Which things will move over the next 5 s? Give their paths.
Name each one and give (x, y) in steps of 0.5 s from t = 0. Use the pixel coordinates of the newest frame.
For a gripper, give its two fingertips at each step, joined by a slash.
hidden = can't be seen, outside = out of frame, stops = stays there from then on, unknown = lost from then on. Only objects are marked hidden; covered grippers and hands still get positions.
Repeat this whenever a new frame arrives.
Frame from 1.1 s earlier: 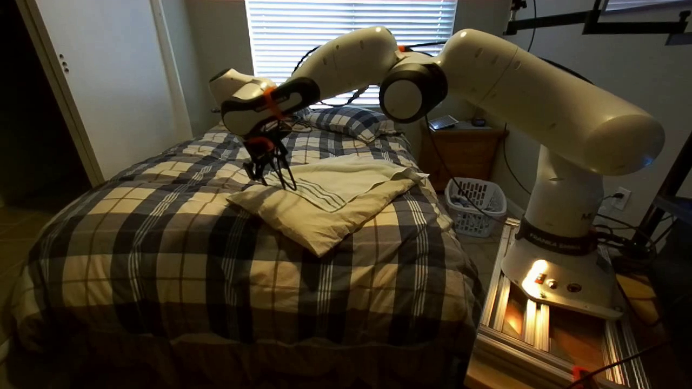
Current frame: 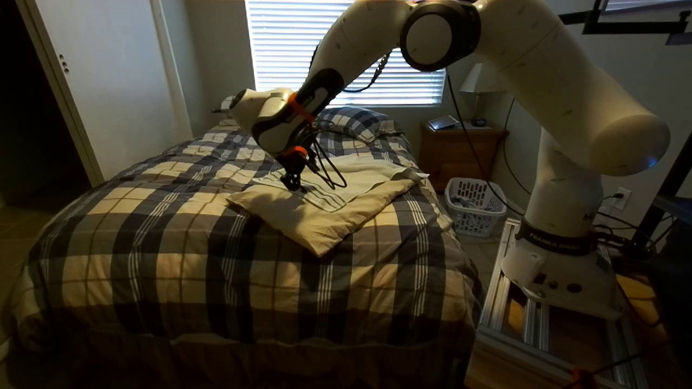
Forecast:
gripper: (317, 169)/(305, 190) (329, 177)/(319, 197) (327, 183)/(316, 202) (327, 185)/(315, 204) (329, 191)/(323, 202) (328, 196)/(327, 197) (318, 197)/(317, 198) (313, 204)/(312, 205) (312, 210)/(311, 211) (313, 212)/(311, 215) (305, 180)/(295, 193)

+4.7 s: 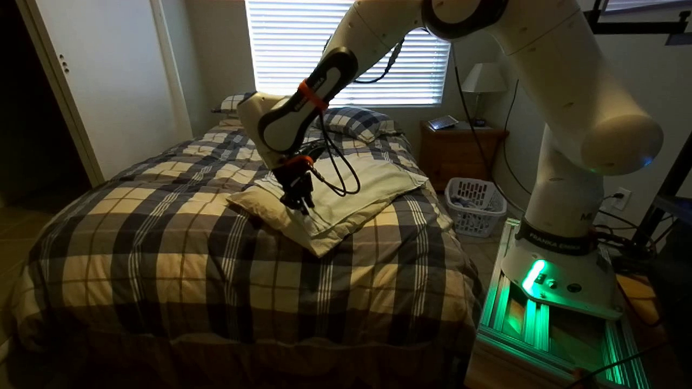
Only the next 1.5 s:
gripper: (312, 206)/(307, 213) (306, 160)/(292, 176) (317, 112)/(299, 130) (337, 98)/(315, 113)

